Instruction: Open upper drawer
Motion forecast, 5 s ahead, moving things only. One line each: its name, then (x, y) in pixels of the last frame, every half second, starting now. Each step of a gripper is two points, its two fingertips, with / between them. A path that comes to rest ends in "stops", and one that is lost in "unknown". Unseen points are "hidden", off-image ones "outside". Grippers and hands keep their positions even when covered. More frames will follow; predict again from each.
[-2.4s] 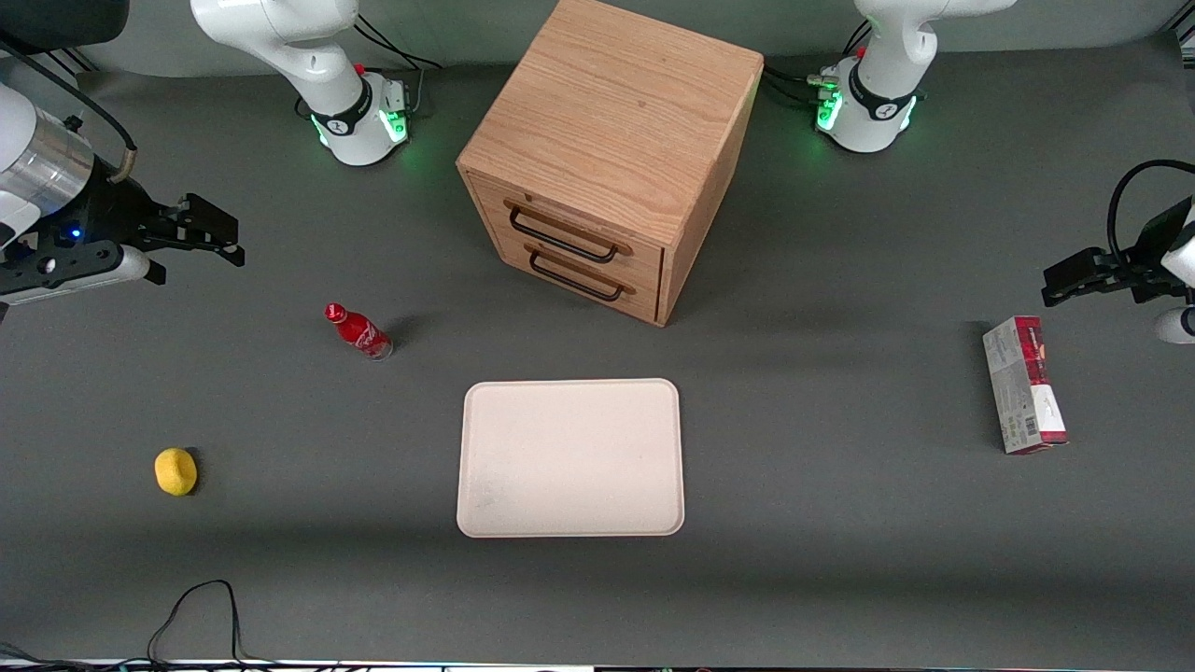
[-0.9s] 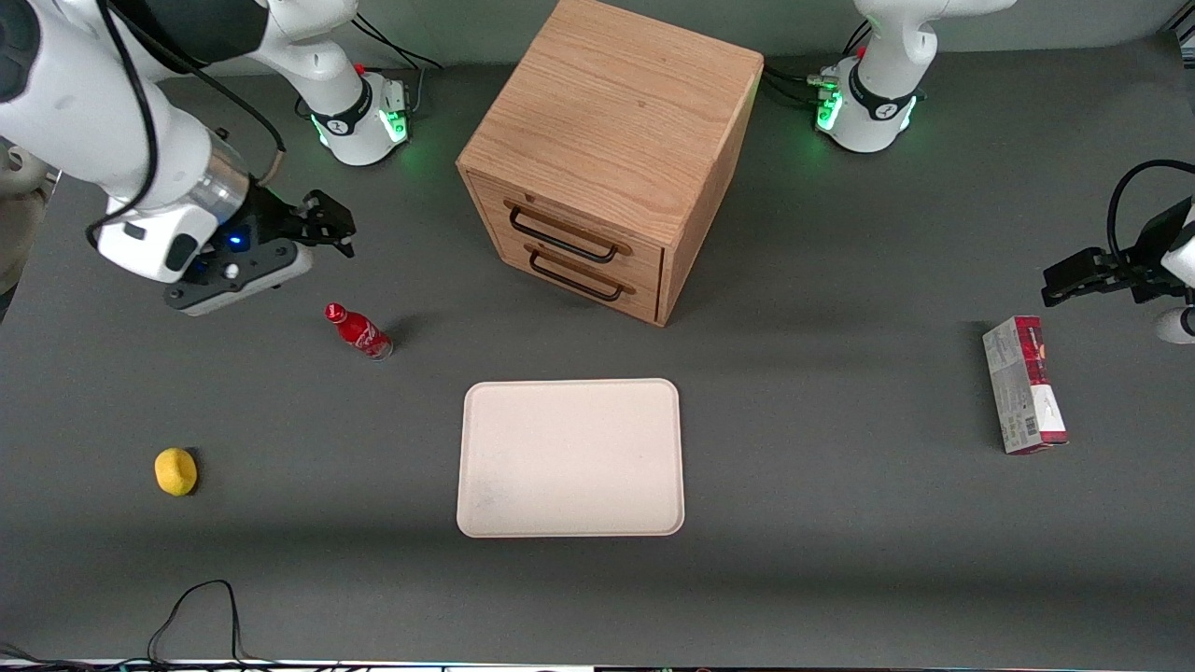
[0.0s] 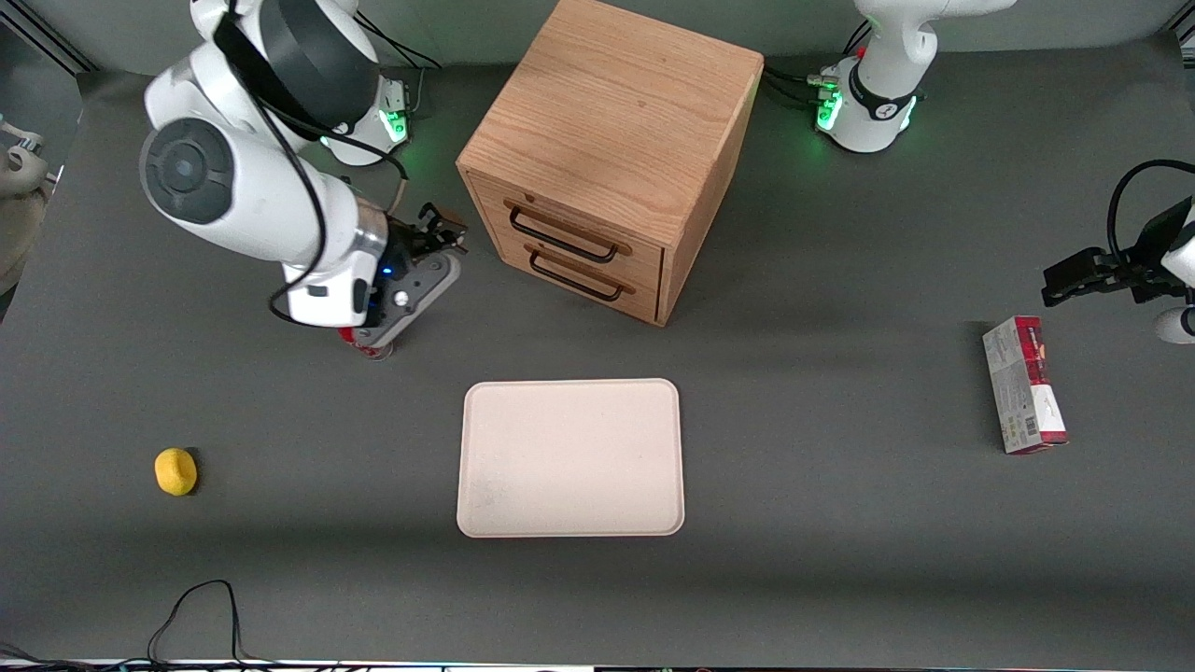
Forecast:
gripper: (412, 297)/(461, 250) (476, 302)/(507, 249) (502, 300)/(530, 247) (523, 297)/(550, 245) (535, 289)/(560, 238) (538, 289)/(563, 238) (540, 290)/(565, 241) (541, 290)/(566, 240) (541, 290)/(566, 241) (541, 295)/(566, 246) (536, 304)/(561, 254)

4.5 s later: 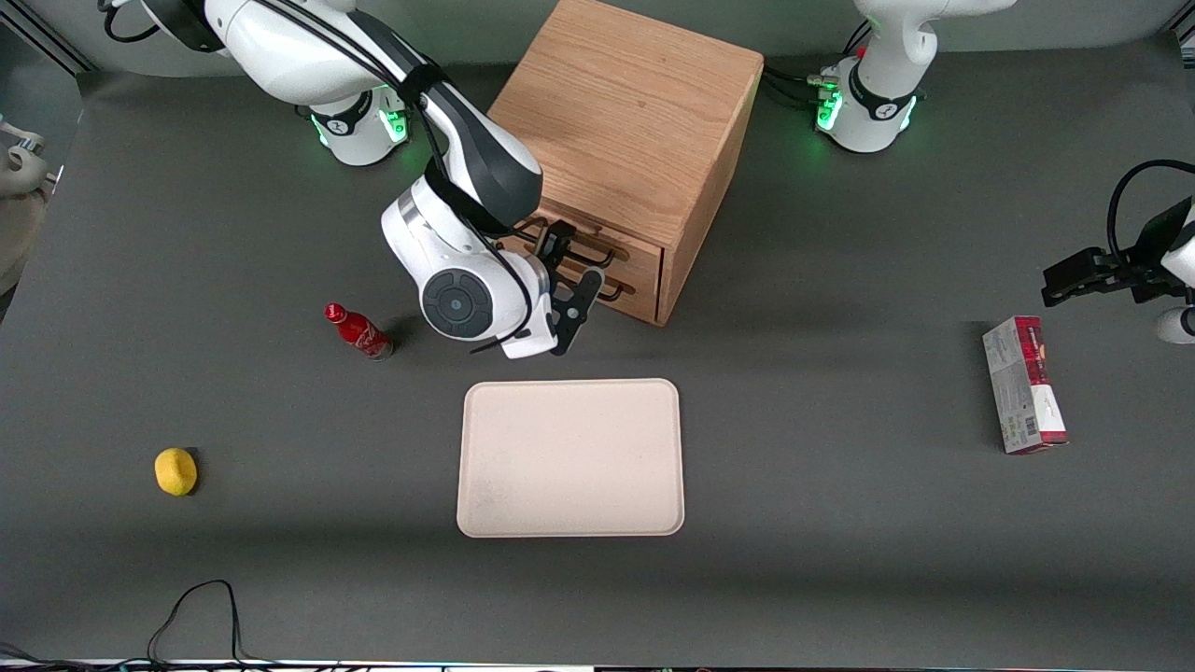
upper wooden drawer with black handle: (599, 164) (595, 173) (588, 184) (581, 196) (579, 202) (574, 211) (567, 225) (560, 239) (554, 251) (547, 263) (541, 275)
gripper: (541, 296)/(565, 247) (536, 304)/(561, 255) (528, 313)/(555, 264) (520, 322)/(547, 274) (515, 328)/(543, 280) (513, 332)/(541, 283) (504, 351)/(532, 302) (488, 373)/(517, 324) (483, 387)/(513, 339) (470, 403)/(502, 355) (459, 417)/(492, 369)

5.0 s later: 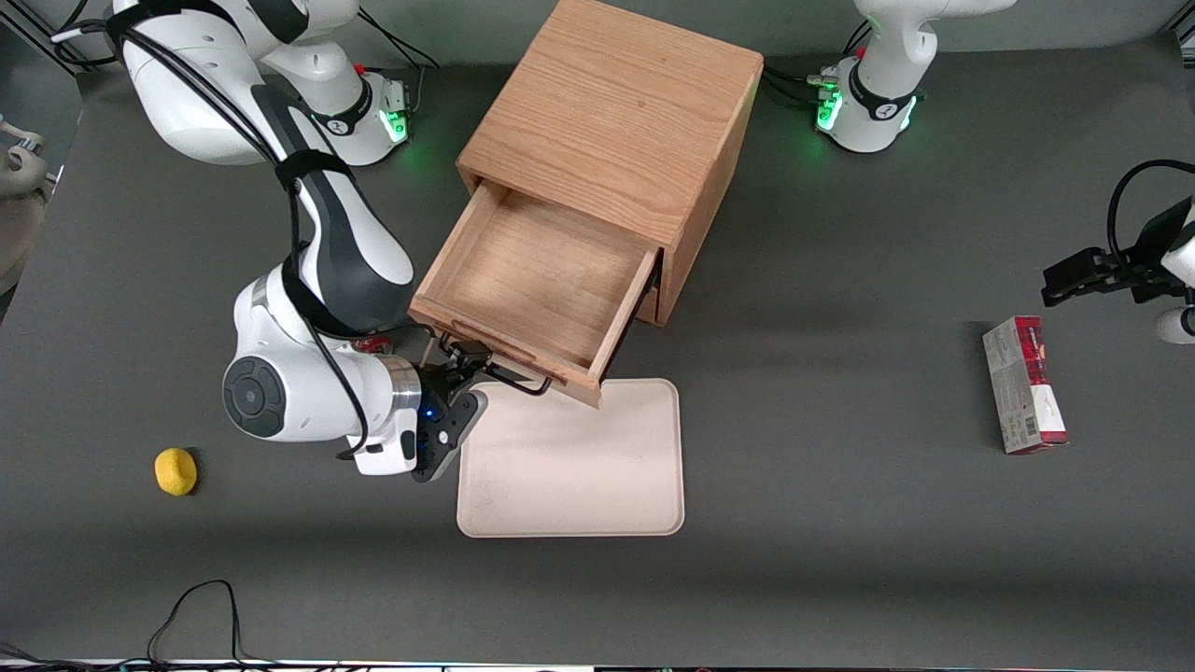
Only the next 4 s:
upper wooden drawer with black handle: (541, 274) (537, 283) (531, 295) (525, 306) stops
gripper: (460, 416)/(492, 368) (454, 429)/(488, 381) (446, 441)/(482, 393) (437, 454)/(475, 407) (433, 460)/(472, 412) (414, 454)/(454, 403) (322, 399)/(372, 346) (237, 306)/(300, 281) (213, 290)/(276, 274)

